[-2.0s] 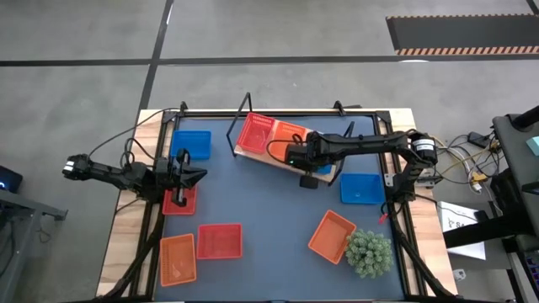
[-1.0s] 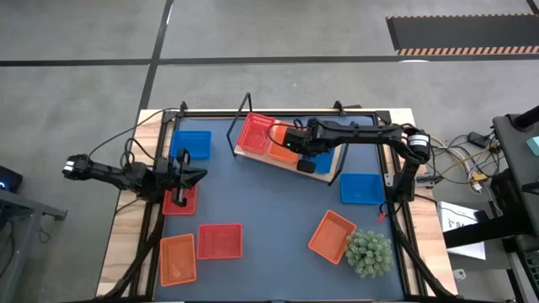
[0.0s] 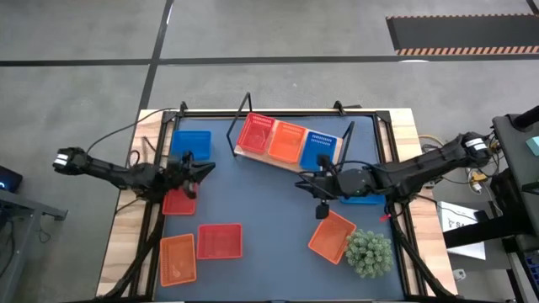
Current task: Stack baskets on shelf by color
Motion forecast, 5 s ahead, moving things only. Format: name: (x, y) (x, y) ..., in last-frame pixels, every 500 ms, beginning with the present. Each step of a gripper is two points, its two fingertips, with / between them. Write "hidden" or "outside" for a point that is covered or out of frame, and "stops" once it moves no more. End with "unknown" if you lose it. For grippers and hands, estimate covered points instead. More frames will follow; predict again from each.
blue plastic basket: (190, 145) (190, 145) (190, 145) (190, 145) (189, 143) (188, 144) (213, 174) (244, 185) (256, 190) stops
robot's left gripper: (217, 165)/(217, 165) (196, 166)/(196, 166) (206, 166)/(206, 166) (204, 152)/(204, 159) (204, 154)/(204, 156) (195, 149)/(195, 149) (217, 190)/(217, 190) (253, 205)/(253, 205) (253, 207)/(251, 208) (253, 198)/(251, 201) (245, 185)/(246, 189)
robot's right gripper: (295, 185)/(295, 185) (299, 186)/(299, 186) (300, 186)/(300, 186) (300, 186)/(300, 186) (300, 186)/(300, 186) (300, 186)/(300, 186) (300, 190)/(300, 190) (300, 199)/(299, 195) (296, 205)/(295, 198) (291, 206)/(291, 198) (274, 213)/(272, 206)

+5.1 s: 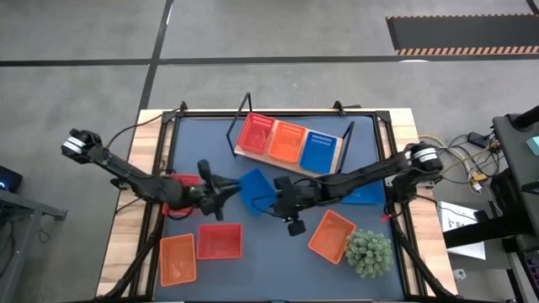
blue plastic basket: (257, 192) (255, 192) (256, 192) (265, 183) (302, 149) (320, 148) (320, 149) (320, 147) (320, 148) (319, 152) (318, 152)
robot's left gripper: (240, 181)/(241, 186) (230, 178)/(232, 183) stops
robot's right gripper: (271, 214)/(269, 207) (265, 212)/(263, 205) (263, 210)/(263, 209) (264, 202)/(264, 202) (294, 169)/(294, 169) (311, 165)/(311, 165) (311, 164)/(311, 164) (311, 163)/(311, 163) (311, 164)/(311, 164) (310, 166)/(311, 163) (301, 172)/(302, 166)

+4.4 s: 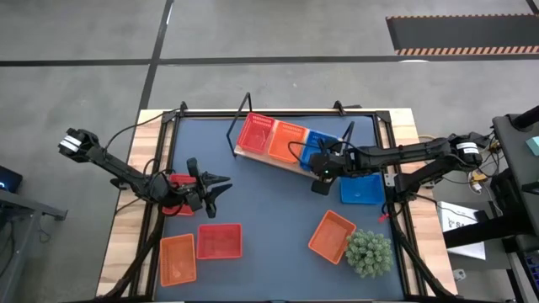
red plastic basket: (220, 241) (220, 241) (220, 241) (220, 241) (220, 241) (220, 241) (220, 241) (220, 240) (221, 239) (228, 226) (243, 194)
robot's left gripper: (229, 178)/(231, 183) (229, 178)/(231, 183) (229, 187)/(230, 192) (241, 198)/(241, 203) (254, 219)/(254, 224) (231, 260)/(230, 265) (220, 258)/(219, 263) (225, 256)/(225, 261) (226, 256)/(225, 261) (232, 254)/(232, 254) (261, 187)/(261, 187)
robot's right gripper: (311, 165)/(311, 164) (306, 167)/(308, 161) (290, 190)/(290, 189) (292, 196)/(292, 196) (297, 193)/(297, 193) (298, 193)/(298, 193) (298, 194)/(298, 194) (298, 194)/(298, 194) (298, 194)/(298, 194) (299, 193)/(299, 193) (307, 191)/(307, 191)

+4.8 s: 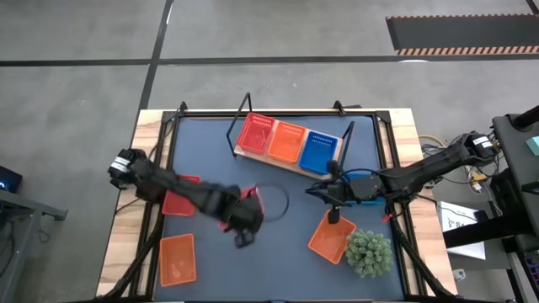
red plastic basket: (240, 208) (248, 173) (256, 139) (257, 132) (256, 132) (255, 131) (255, 130) stops
robot's left gripper: (249, 221)/(249, 221) (270, 140)/(270, 140) (269, 126)/(269, 126) (269, 128)/(269, 128) (268, 125)/(268, 125) (266, 126)/(267, 126) (267, 126)/(271, 129) (245, 138)/(244, 143) (253, 143)/(252, 148) (255, 140)/(255, 145) (256, 134)/(256, 139)

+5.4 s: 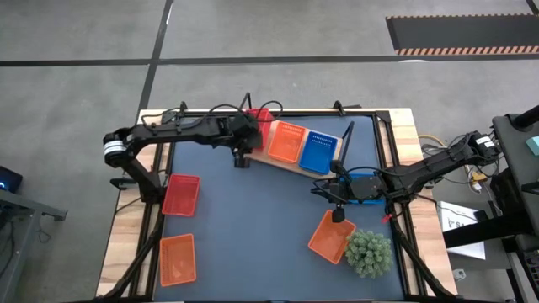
robot's left gripper: (256, 141)/(256, 143) (253, 146)/(253, 146) (255, 141)/(255, 141) (256, 143)/(256, 143) (253, 147)/(253, 147) (254, 149)/(254, 149) (254, 146)/(253, 150) (251, 155)/(250, 160) (227, 194)/(229, 199) (191, 204)/(190, 210) (187, 211)/(187, 216)

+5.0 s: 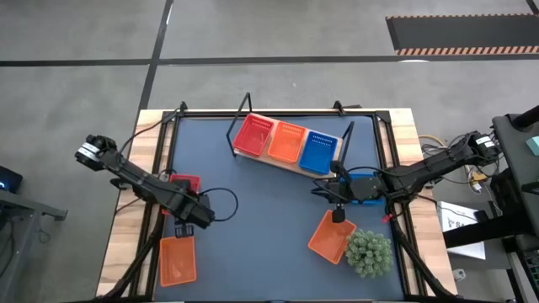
orange plastic basket: (178, 259) (178, 259) (178, 259) (178, 259) (183, 260) (212, 248) (261, 210) (276, 165) (284, 132) (288, 137) (287, 137)
robot's left gripper: (187, 211)/(187, 216) (192, 251)/(193, 256) (174, 288)/(174, 294) (179, 286)/(179, 292) (182, 289)/(182, 289) (206, 276)/(206, 276) (253, 231)/(253, 231) (272, 170)/(272, 170) (277, 151)/(277, 151) (281, 155)/(281, 155) (281, 155)/(281, 155)

